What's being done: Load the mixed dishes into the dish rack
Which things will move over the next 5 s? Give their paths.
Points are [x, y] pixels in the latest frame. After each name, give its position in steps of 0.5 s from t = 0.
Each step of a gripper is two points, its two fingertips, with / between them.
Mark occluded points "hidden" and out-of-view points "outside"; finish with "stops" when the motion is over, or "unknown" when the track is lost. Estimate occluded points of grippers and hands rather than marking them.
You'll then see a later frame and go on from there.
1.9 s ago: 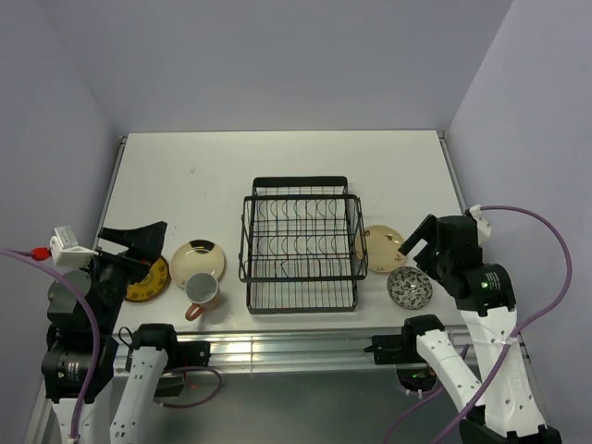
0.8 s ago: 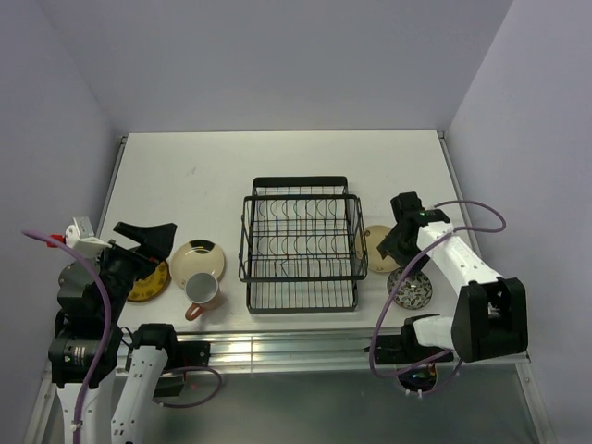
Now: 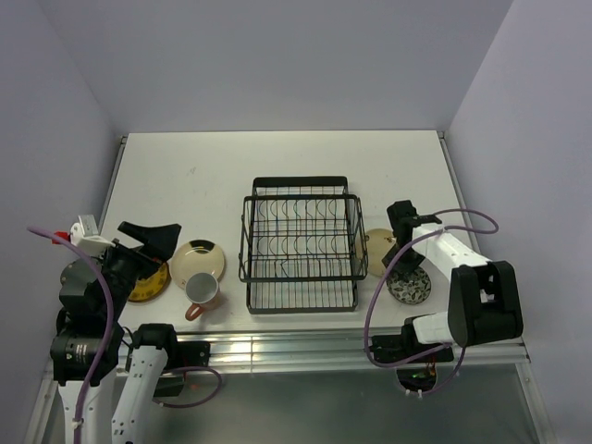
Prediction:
patterned bowl with pink outside: [409, 285] [417, 283] [404, 228] [370, 189] [344, 161] [337, 175] [331, 185] [325, 196] [324, 197] stops
robot's left gripper: [156, 242]/[177, 225] [159, 241]/[180, 224] [169, 241]/[189, 224] [180, 237]/[198, 223] [192, 232]/[209, 220] [196, 230]/[212, 221] [197, 230]/[213, 222] [197, 230]/[213, 222] [197, 231]/[213, 222] [198, 233]/[214, 224] [197, 238]/[214, 226]
robot's right gripper: [391, 272]/[400, 279] [402, 272]/[402, 272] [396, 208]/[397, 209] [358, 177]/[359, 177] [339, 150]/[339, 150] [333, 167]/[334, 168] [323, 182]/[323, 182] [319, 189]/[319, 190] [315, 194]/[315, 194] stops

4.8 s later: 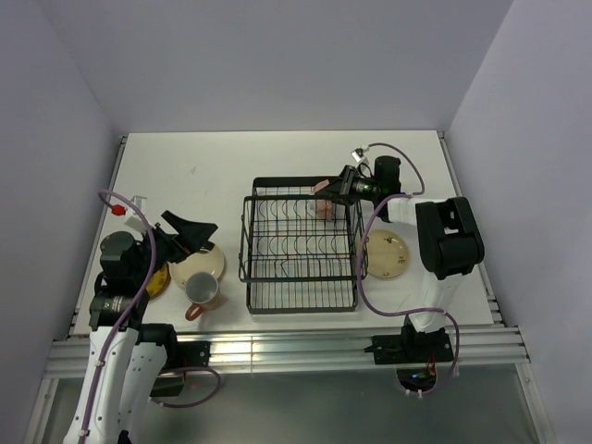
robot's left gripper: [198, 235]/[214, 225] [194, 241]/[212, 228] [183, 245]/[201, 227] [177, 255]/[196, 232] [180, 271]/[198, 245] [194, 281]/[215, 257] [197, 285]/[219, 260] [201, 287]/[221, 267] [204, 278]/[214, 270] [204, 282]/[214, 275] [210, 282]/[212, 281]
robot's right gripper: [315, 195]/[316, 195] [316, 199]/[320, 203] [320, 198]/[329, 204] [336, 199]/[351, 206] [369, 178]/[391, 187] [364, 183]/[386, 192] [371, 181]/[394, 189] [373, 184]/[396, 192] [374, 180]/[397, 187] stops

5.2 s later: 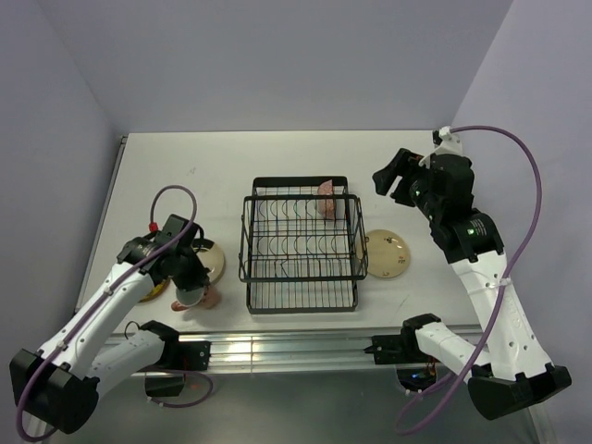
pink floral mug: [196, 293] [182, 279] [174, 198] [213, 168] [268, 169] [267, 181] [260, 195] stops
robot's left gripper: [204, 283]/[207, 282] [193, 269]/[195, 268] [181, 189]/[184, 188] [220, 155]/[222, 154] [258, 164]/[258, 164] [242, 196]/[242, 198] [243, 211]/[243, 213] [243, 221]/[243, 224] stops
robot's right gripper: [375, 175]/[400, 182] [378, 173]/[403, 180] [373, 157]/[398, 162] [343, 157]/[359, 158] [333, 161]/[337, 165] [331, 163]/[328, 182] [308, 175]/[304, 199] [289, 184]/[287, 210] [280, 193]/[278, 218] [274, 190]/[271, 216] [269, 191]/[267, 217]

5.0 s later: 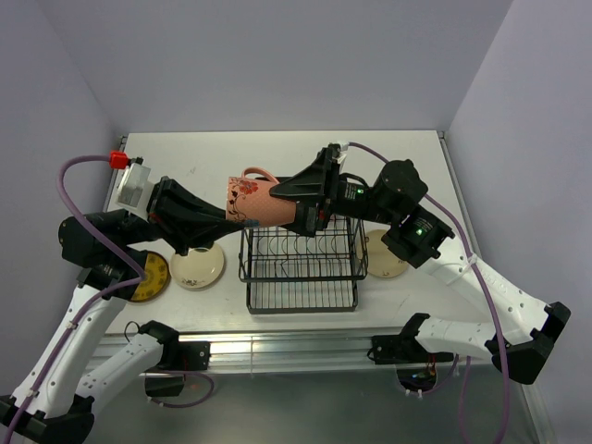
pink floral mug: [260, 200] [260, 199] [258, 202] [259, 205] [271, 192] [290, 170] [314, 141] [315, 147] [312, 147] [285, 161] [286, 155]
robot's left gripper: [243, 219]/[243, 222] [245, 217]/[244, 221] [250, 205]/[248, 232] [245, 196]/[247, 237] [226, 176]/[239, 209] [195, 165]/[217, 183] [184, 176]/[209, 176] [203, 175]/[223, 173] [228, 157]/[234, 154] [231, 156]/[233, 153] [230, 161]/[232, 158]
robot's right gripper: [269, 192]/[267, 217] [269, 191]/[267, 215] [267, 195]/[265, 218] [267, 196]/[267, 218] [277, 194]/[278, 215] [300, 157]/[306, 178] [316, 134]/[330, 151] [315, 140]/[332, 154] [310, 141]/[327, 153] [285, 155]/[303, 163] [285, 151]/[304, 157]

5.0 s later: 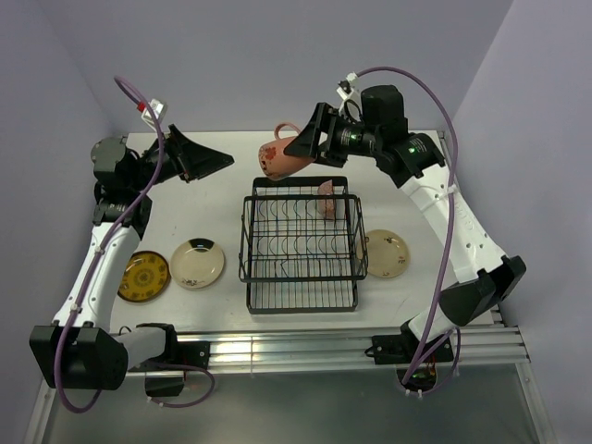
pink floral mug: [286, 155] [307, 149] [325, 156] [315, 162] [301, 171] [300, 171] [300, 145] [297, 154] [298, 196] [300, 228] [299, 231]
robot's left gripper: [230, 161]/[232, 158] [229, 167]/[234, 163] [229, 167]/[236, 163] [230, 171]/[237, 166] [230, 174]/[237, 169] [223, 166]/[227, 160] [227, 153]/[224, 152] [239, 153]/[236, 158] [245, 172]/[247, 183] [258, 198]/[259, 210] [256, 209]/[258, 221]
robot's right gripper: [286, 151]/[304, 157] [305, 145]/[328, 146] [322, 151]/[343, 149] [311, 158]/[330, 154] [295, 168]/[312, 163] [294, 168]/[310, 162] [295, 140]/[312, 132] [295, 142]/[310, 131] [296, 195]/[307, 179] [291, 222]/[303, 209] [293, 226]/[305, 212]

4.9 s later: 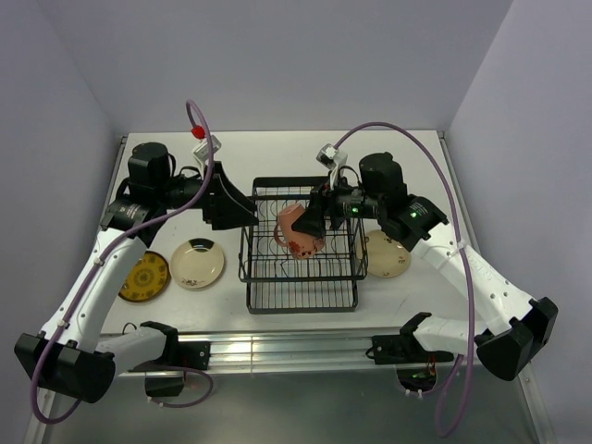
pink floral mug: [299, 231] [299, 231] [300, 233] [299, 233] [298, 233] [296, 234] [298, 232] [297, 231] [295, 231] [302, 220] [306, 210]
robot's left gripper: [256, 208]/[258, 220] [257, 215]/[259, 226] [268, 223]/[269, 235] [270, 213]/[275, 231] [269, 212]/[275, 231] [271, 213]/[276, 232] [271, 213]/[276, 232] [271, 215]/[276, 232] [271, 215]/[276, 232] [268, 212]/[275, 226] [271, 210]/[275, 223]
robot's right gripper: [292, 226]/[305, 212] [293, 227]/[305, 213] [293, 230]/[305, 214] [292, 231]/[304, 215] [294, 237]/[307, 218] [285, 256]/[300, 235] [284, 256]/[300, 236] [286, 248]/[303, 230] [282, 241]/[300, 225] [287, 225]/[308, 219] [295, 210]/[313, 212]

